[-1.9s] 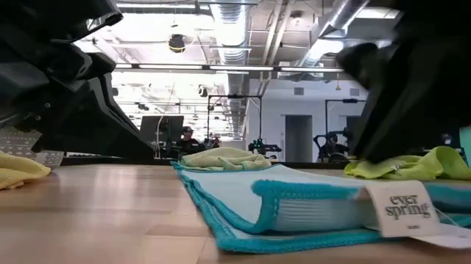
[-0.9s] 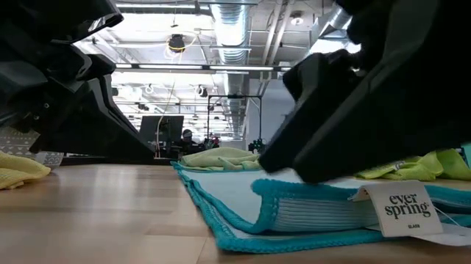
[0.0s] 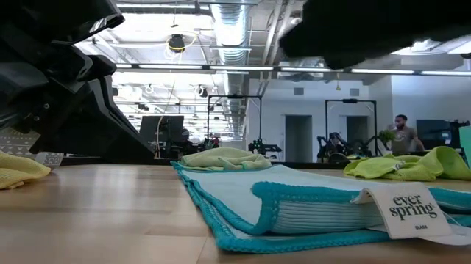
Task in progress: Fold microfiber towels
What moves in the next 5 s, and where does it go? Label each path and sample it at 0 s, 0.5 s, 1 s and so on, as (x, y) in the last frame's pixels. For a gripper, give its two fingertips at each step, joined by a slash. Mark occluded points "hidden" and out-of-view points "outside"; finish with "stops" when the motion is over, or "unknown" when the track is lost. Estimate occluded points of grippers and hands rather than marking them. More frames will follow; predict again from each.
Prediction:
light blue towel with teal trim: (318, 207) (318, 207) (309, 208) (311, 174) (313, 140) (305, 117) (265, 139) (257, 154) (253, 165) (256, 171) (256, 170)
robot's left gripper: (152, 158)/(152, 158) (152, 158)/(152, 158) (150, 160)/(150, 160) (175, 155)/(175, 155) (202, 161)/(202, 162) (197, 129)/(197, 129) (118, 74)/(118, 74) (117, 79)/(117, 79) stops
robot's right gripper: (289, 50)/(281, 55) (456, 202)/(349, 164) outside/(366, 259) (369, 183)/(366, 182) (384, 73)/(380, 74) (296, 18)/(295, 18) (240, 86)/(240, 86) (230, 105)/(230, 106) (218, 140)/(218, 140) (220, 161)/(219, 161) (229, 106)/(227, 109)

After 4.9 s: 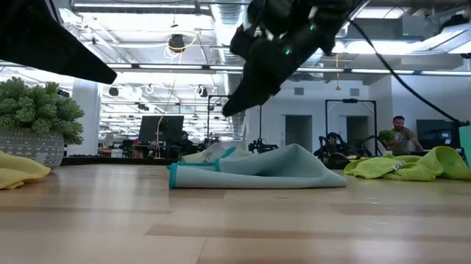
robot's left gripper: (116, 80)/(116, 80) (116, 81)/(116, 81) (118, 82)/(118, 82) (117, 83)/(117, 83) (117, 83)/(117, 83) (117, 83)/(117, 83) (114, 88)/(114, 88) (114, 87)/(114, 87) (117, 58)/(116, 58) (168, 105)/(168, 105) (150, 118)/(150, 118)
robot's right gripper: (225, 111)/(224, 113) (240, 156)/(235, 149) (238, 167)/(234, 162) (238, 137)/(238, 137) (246, 136)/(246, 136) (225, 129)/(225, 128) (219, 180)/(220, 169) (219, 141)/(219, 140) (286, 115)/(286, 115) (251, 144)/(249, 138) (239, 176)/(238, 169)

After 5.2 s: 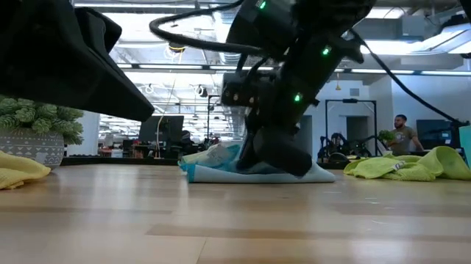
light blue towel with teal trim: (258, 168) (261, 161) (276, 133) (293, 119) (294, 119) (298, 118) (309, 120) (313, 120) (313, 150) (305, 157) (303, 160)
robot's left gripper: (151, 117)/(151, 117) (143, 63)/(143, 63) (242, 43)/(227, 57) (275, 34)/(285, 35) (271, 47)/(281, 45) (248, 96)/(255, 106) (219, 127)/(219, 128) (251, 71)/(251, 71) (240, 117)/(240, 117) (243, 119)/(243, 119) (241, 116)/(242, 116)
robot's right gripper: (241, 166)/(241, 165) (311, 143)/(310, 143) (300, 55)/(300, 55) (302, 16)/(302, 17) (300, 18)/(300, 19) (310, 19)/(309, 20) (336, 18)/(332, 21) (417, 64)/(383, 68) outside/(430, 45) (378, 145)/(306, 107) (293, 121)/(292, 120)

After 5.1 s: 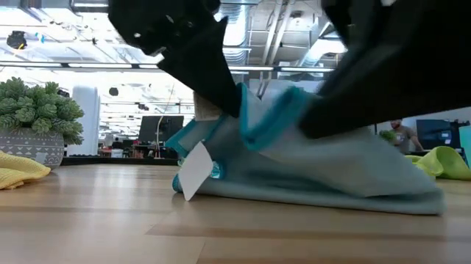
light blue towel with teal trim: (303, 161) (316, 164) (339, 177) (340, 175) (333, 170) (340, 174) (329, 175) (319, 176) (311, 176) stops
robot's left gripper: (239, 115)/(240, 115) (235, 125)/(234, 127) (273, 127)/(275, 141) (291, 162)/(293, 186) (247, 186)/(246, 190) (232, 124)/(232, 124) (224, 85)/(224, 85) (222, 92)/(222, 92) (225, 118)/(225, 118) (219, 189)/(219, 189) (255, 145)/(255, 145)
robot's right gripper: (314, 129)/(311, 126) (398, 139)/(397, 138) (397, 134)/(395, 133) (406, 131)/(404, 130) (396, 131)/(394, 129) (426, 125)/(423, 124) (352, 101)/(352, 101) (342, 159)/(342, 158) (342, 177)/(344, 174) (341, 104)/(342, 107) (318, 99)/(311, 104)

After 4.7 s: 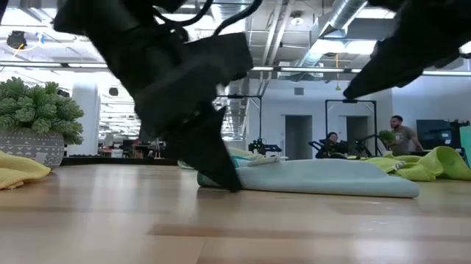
light blue towel with teal trim: (309, 177) (309, 177) (305, 174) (301, 170) (298, 169) (296, 170) (297, 174) (297, 177) (291, 180) stops
robot's left gripper: (238, 196)/(238, 196) (194, 123)/(194, 123) (150, 138)/(150, 138) (173, 139)/(173, 139) (218, 167)/(218, 167) (206, 195)/(206, 195) (179, 161)/(179, 161) (168, 161)/(168, 161) (180, 157)/(180, 157) (195, 153)/(195, 153) (200, 152)/(200, 152)
robot's right gripper: (352, 87)/(345, 95) (277, 129)/(273, 131) (232, 172)/(230, 170) (233, 154)/(233, 154) (228, 132)/(229, 132) (226, 138)/(226, 139) (214, 156)/(213, 156) (208, 122)/(207, 123) (215, 161)/(216, 161) (231, 147)/(233, 150) (309, 159)/(311, 161)

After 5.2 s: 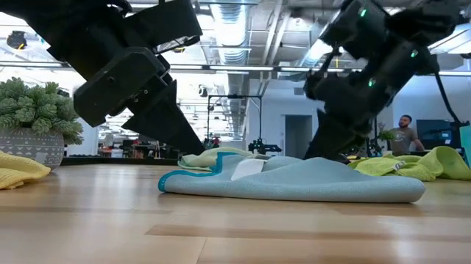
light blue towel with teal trim: (291, 179) (291, 180) (297, 180) (297, 180) (296, 181) (294, 184) (294, 184) (305, 183) (324, 181) (328, 177) (331, 175)
robot's left gripper: (202, 152)/(202, 152) (200, 153)/(200, 153) (200, 153)/(200, 153) (205, 147)/(205, 147) (218, 148)/(218, 148) (226, 144)/(226, 144) (228, 145)/(228, 145) (240, 163)/(240, 163) (224, 183)/(224, 183) (218, 138)/(218, 138) (243, 153)/(243, 153)
robot's right gripper: (304, 163)/(307, 165) (305, 172)/(306, 172) (332, 141)/(332, 141) (333, 151)/(333, 151) (340, 141)/(340, 142) (339, 164)/(339, 164) (370, 106)/(360, 113) (381, 196)/(367, 194) (460, 211)/(457, 210) (395, 131)/(393, 131) (401, 106)/(382, 112)

